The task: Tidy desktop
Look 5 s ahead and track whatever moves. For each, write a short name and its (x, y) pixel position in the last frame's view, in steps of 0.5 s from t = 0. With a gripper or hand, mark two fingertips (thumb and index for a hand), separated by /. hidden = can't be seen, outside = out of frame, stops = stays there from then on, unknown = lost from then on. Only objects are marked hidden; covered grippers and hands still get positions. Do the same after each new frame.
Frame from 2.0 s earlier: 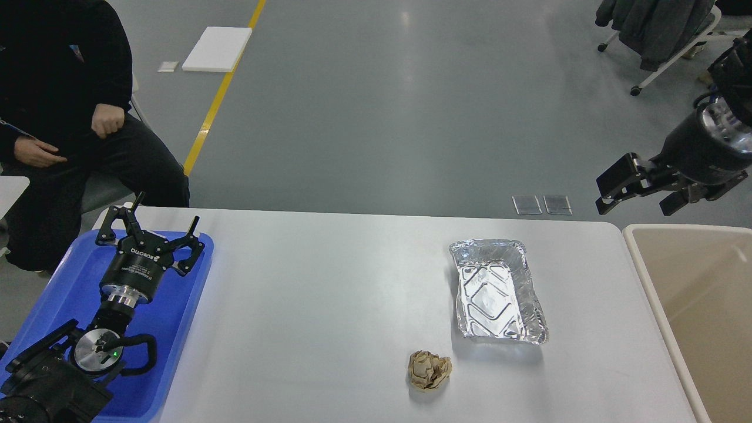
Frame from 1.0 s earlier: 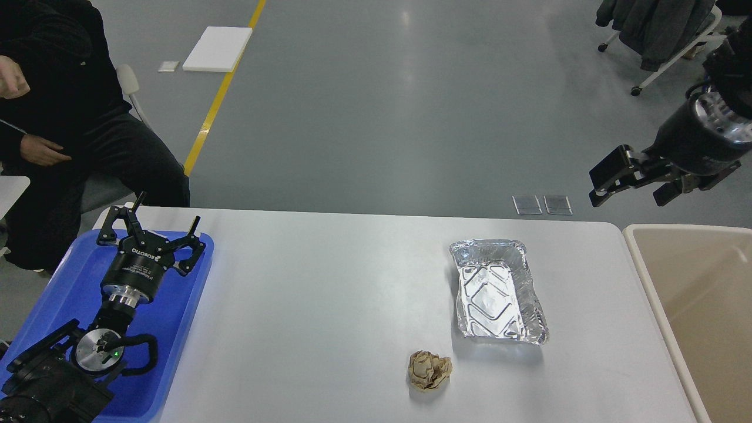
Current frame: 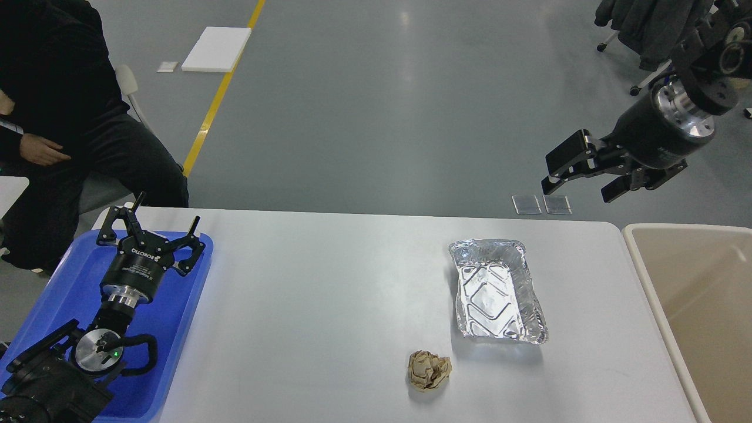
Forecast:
aluminum foil tray: (497, 291) (497, 291) (497, 291) (497, 291) (497, 291) (497, 291) (497, 291) (495, 291) (495, 289) (498, 280) (513, 240)
hand on the left: (62, 147)/(71, 157) (63, 147)/(71, 157) (61, 148)/(69, 158) (61, 149)/(69, 160) (78, 165)/(81, 176) (90, 185)/(94, 198) (90, 180)/(95, 194) stops
hand on the right: (1, 110)/(9, 113) (122, 149)/(136, 154) (162, 163)/(179, 171) (158, 162)/(176, 171) (136, 162)/(158, 167) (111, 161)/(132, 169) (105, 172)/(120, 185) (87, 175)/(95, 189) stops
robot's right gripper: (520, 180)/(572, 189) (463, 202)/(508, 202) (462, 241)/(505, 240) (477, 258)/(518, 262) (495, 266)/(536, 270) (497, 282)/(536, 284) (495, 284)/(526, 286) (508, 287)/(508, 287) (510, 284)/(510, 284) (512, 274)/(512, 274) (524, 233)/(524, 233)

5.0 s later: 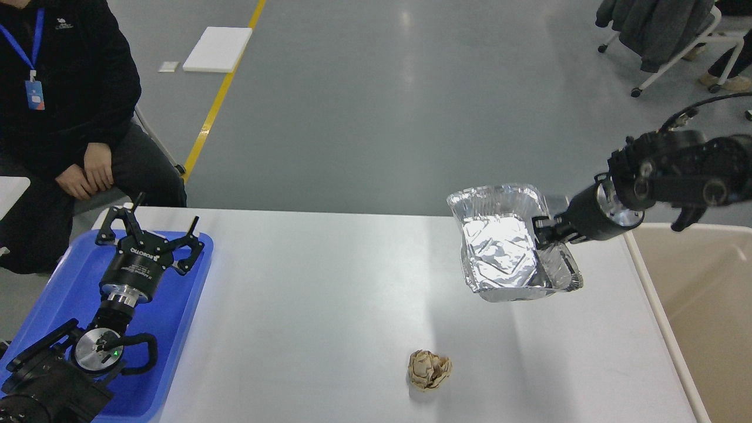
aluminum foil tray: (511, 243) (535, 198) (552, 171) (596, 175) (676, 187) (735, 212) (749, 255) (745, 293) (740, 308) (738, 314) hidden
robot's right gripper: (523, 236)/(523, 236) (541, 188)/(541, 188) (560, 160)/(560, 160) (597, 166)/(597, 166) (681, 185)/(681, 185) outside outside outside outside outside outside

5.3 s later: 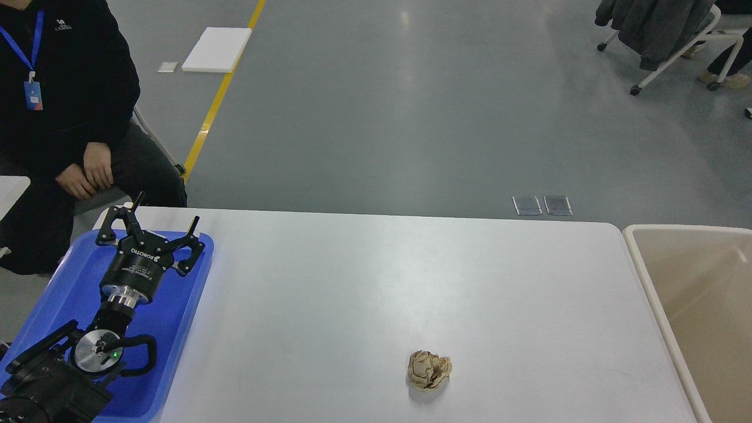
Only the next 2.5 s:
robot's right gripper: outside (715, 253)/outside (618, 212)/(668, 232) (558, 232)/(613, 239) (525, 223)/(581, 223) unknown

